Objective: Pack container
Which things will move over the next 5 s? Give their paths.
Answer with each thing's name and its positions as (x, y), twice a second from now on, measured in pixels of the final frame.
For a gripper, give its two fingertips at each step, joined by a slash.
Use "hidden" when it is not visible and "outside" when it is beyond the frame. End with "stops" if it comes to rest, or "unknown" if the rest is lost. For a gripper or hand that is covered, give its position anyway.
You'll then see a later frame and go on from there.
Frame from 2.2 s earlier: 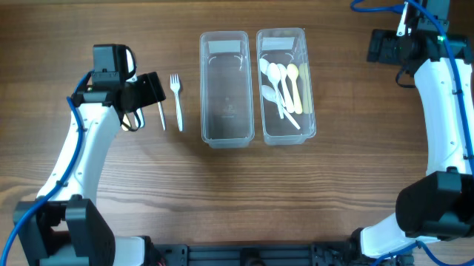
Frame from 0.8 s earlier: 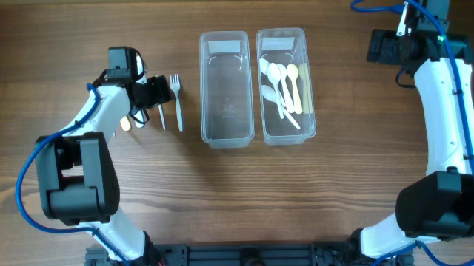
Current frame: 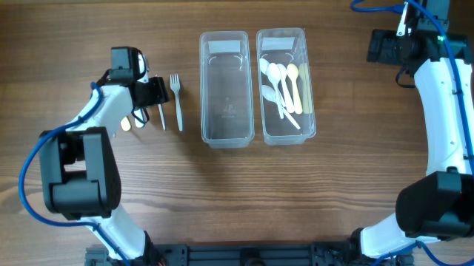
white plastic fork: (161, 103) (160, 103) (159, 102) (157, 93) (184, 72) (229, 80) (236, 98) (238, 101) stops
robot's left gripper: (147, 96)/(166, 91) (151, 100)/(167, 96) (158, 98)/(158, 98) (152, 89)/(152, 89) (193, 52)/(193, 52) (228, 64)/(230, 64) (207, 68)/(237, 67) (151, 74)/(181, 64) (165, 89)/(184, 83) (171, 92)/(184, 88) (177, 92)/(177, 91)

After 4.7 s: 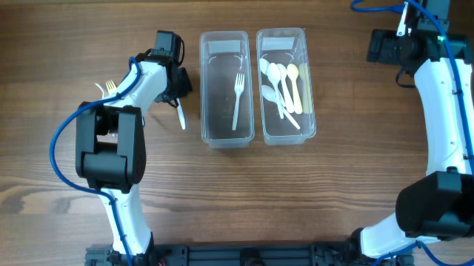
white plastic fork: (178, 100) (176, 91) (199, 70) (218, 97) (221, 106) stops
light blue plastic fork: (136, 101) (136, 101) hidden (136, 101) (136, 101) (136, 101) (136, 101) (136, 101) (142, 100) (140, 91) (170, 47)
robot's left gripper: (175, 91)/(180, 90) (175, 86)/(176, 86) (187, 53)/(188, 52) (218, 72)/(232, 71) (170, 65)/(207, 57) (110, 97)/(142, 81) (124, 110)/(152, 100) (129, 107)/(155, 99) (141, 103)/(146, 102) (141, 94)/(142, 94) (174, 49)/(174, 49)

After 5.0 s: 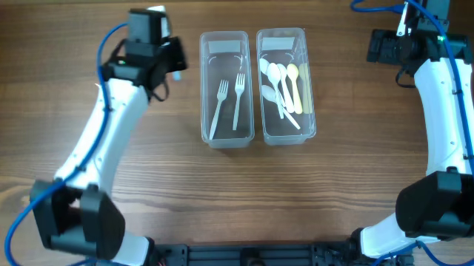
light blue plastic fork: (170, 47) (197, 68) (223, 89) (234, 97) stops
yellow plastic fork: hidden hidden (118, 105) (118, 105) (118, 105) (119, 105) (121, 104) (118, 91) (182, 80) (224, 84) (230, 99)
robot's left gripper: (174, 49)/(174, 49) (226, 78)/(234, 78) (196, 61)/(221, 60) (101, 93)/(126, 79) (103, 109)/(123, 96) (116, 108)/(133, 97) (125, 102)/(127, 101) (118, 87)/(119, 86) (184, 60)/(184, 60) (222, 83)/(235, 82) (169, 57)/(192, 53)

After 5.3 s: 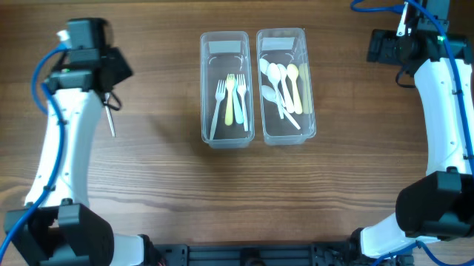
translucent white plastic fork: (107, 109) (107, 109) (107, 109) (107, 109) (113, 105) (144, 87) (174, 69) (193, 58) hidden (228, 91) (228, 91)
robot's left gripper: (91, 78)/(117, 64) (75, 100)/(96, 88) (98, 104)/(113, 94) (99, 100)/(115, 91) (105, 106)/(121, 97) (113, 101)/(113, 101) (127, 61)/(128, 61) (223, 58)/(225, 58) (213, 69)/(238, 67) (115, 38)/(152, 22) (60, 76)/(96, 52)

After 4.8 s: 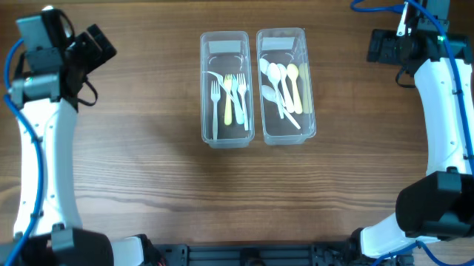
robot's left gripper: (66, 61)/(102, 39) (52, 94)/(91, 68) stops
robot's right gripper: (378, 47)/(421, 51) (418, 29)/outside (376, 159)/(424, 167) (375, 162)/(423, 165) (356, 129)/(393, 111) (343, 141)/(349, 127) (341, 145)/(334, 135) (341, 145)/(334, 135) (324, 150)/(353, 129) (337, 137)/(378, 133) (344, 134)/(385, 134)

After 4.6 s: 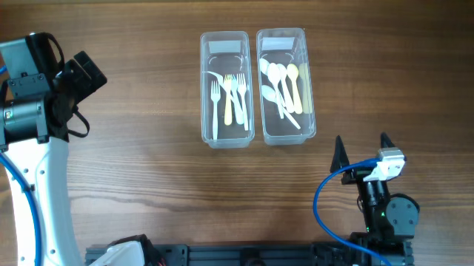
robot's left gripper: (51, 94)/(89, 69) (51, 94)/(89, 69) (51, 94)/(89, 69) (51, 94)/(89, 69) (29, 124)/(74, 97) (81, 153)/(117, 135) (112, 151)/(146, 141) (117, 153)/(150, 143) stops

